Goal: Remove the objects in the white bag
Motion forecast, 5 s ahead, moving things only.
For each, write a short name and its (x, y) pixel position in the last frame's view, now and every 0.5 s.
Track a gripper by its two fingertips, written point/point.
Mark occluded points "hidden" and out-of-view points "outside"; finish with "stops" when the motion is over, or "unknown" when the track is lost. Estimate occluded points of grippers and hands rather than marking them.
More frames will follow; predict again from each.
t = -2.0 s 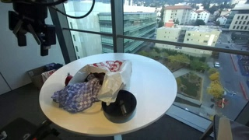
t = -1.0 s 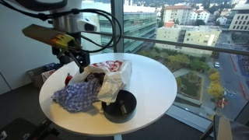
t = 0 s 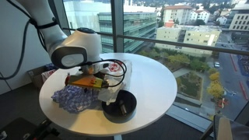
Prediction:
white plastic bag with red logo: (107, 78) (107, 78) (108, 78) (108, 77) (108, 77) (110, 77) (114, 77) (114, 77) (113, 77) (111, 78) (110, 77)
purple checkered cloth: (76, 97) (77, 96) (78, 96) (77, 94) (77, 94) (79, 94) (84, 93) (86, 93) (86, 93) (84, 95) (79, 92)
gripper: (101, 94)/(86, 92) (104, 88)/(90, 91) (108, 84)/(96, 91) (104, 74)/(93, 83) (105, 70)/(96, 78) (110, 71)/(100, 78) (116, 76)/(106, 82) (113, 80)/(108, 83) (112, 83)/(110, 84) (110, 87)/(109, 87) (93, 81)/(91, 81)

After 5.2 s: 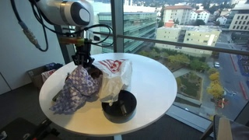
white plastic bag with red logo: (110, 77) (103, 73) (103, 70) (103, 72) (104, 73) (101, 75) (100, 75) (99, 75) (96, 75) stops
purple checkered cloth: (77, 89) (65, 77) (66, 70) (66, 71) (66, 73) (47, 71) (49, 68) (53, 66) (61, 75) (63, 81) (63, 81)
brown plush toy: (95, 73) (82, 58) (86, 49) (85, 52) (84, 56) (68, 56) (69, 52) (71, 48) (77, 58) (81, 66) (81, 67)
gripper: (84, 74)/(82, 74) (66, 55)/(65, 54) (73, 45)/(71, 44) (80, 39)/(78, 38) (67, 49)/(66, 48) (41, 45)/(40, 43) (43, 42)/(41, 40) (50, 41)/(49, 40) (71, 60)/(70, 59) (78, 67)/(72, 65) (82, 60)/(68, 56)

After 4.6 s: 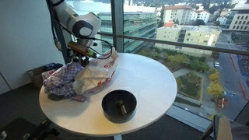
white plastic bag with red logo: (96, 74) (96, 74) (96, 74) (96, 74) (96, 74) (97, 73) (99, 72) (102, 72) (108, 69) (115, 67) (118, 68)
purple checkered cloth: (63, 81) (63, 81) (61, 82) (61, 82) (62, 83) (62, 84) (64, 85) (65, 85) (67, 85) (69, 86) (71, 86)
brown plush toy: (81, 67) (81, 67) (81, 68) hidden hidden (84, 69) (85, 70) (87, 71) (91, 73) (97, 79) (99, 83)
gripper: (78, 66)/(71, 63) (84, 61)/(70, 58) (94, 74)/(79, 76) (97, 70)/(83, 75) (93, 74)/(79, 79) (87, 81)/(73, 87) (88, 83)/(76, 89) (87, 86)/(83, 89) (100, 82)/(100, 82) (120, 72)/(119, 72) (136, 68)/(136, 69)

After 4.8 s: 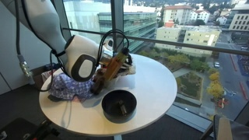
white plastic bag with red logo: (119, 68) (118, 69) (117, 71) (117, 72) (116, 72) (116, 73) (117, 74) (118, 74) stops
gripper: (133, 68)/(133, 68) (132, 67)/(132, 68) (128, 78)/(122, 82) (120, 80)/(106, 83) (109, 68)/(96, 71) (100, 66)/(87, 69) (90, 71)/(75, 73) (96, 75)/(81, 77) (99, 76)/(84, 75) (100, 81)/(85, 80) (103, 80)/(88, 81)

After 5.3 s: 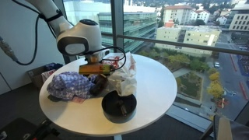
gripper: (105, 80)/(91, 80) (113, 77)/(99, 78) (113, 82)/(99, 82) (114, 83)/(101, 82) (119, 77)/(106, 77) (123, 78)/(110, 78) (120, 81)/(108, 81) (119, 83)/(109, 83) (117, 81)/(110, 81) (114, 78)/(106, 79) (110, 76)/(101, 77)

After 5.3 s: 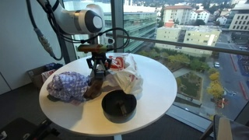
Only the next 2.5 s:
dark gray rectangular block: (100, 75) (92, 77) (83, 87) (74, 98) (76, 101) (86, 107)
gripper: (106, 76)/(97, 76) (95, 78)/(86, 76) (87, 82)/(78, 79) (74, 96)/(67, 91) (82, 97)/(75, 91) (103, 91)/(90, 86)

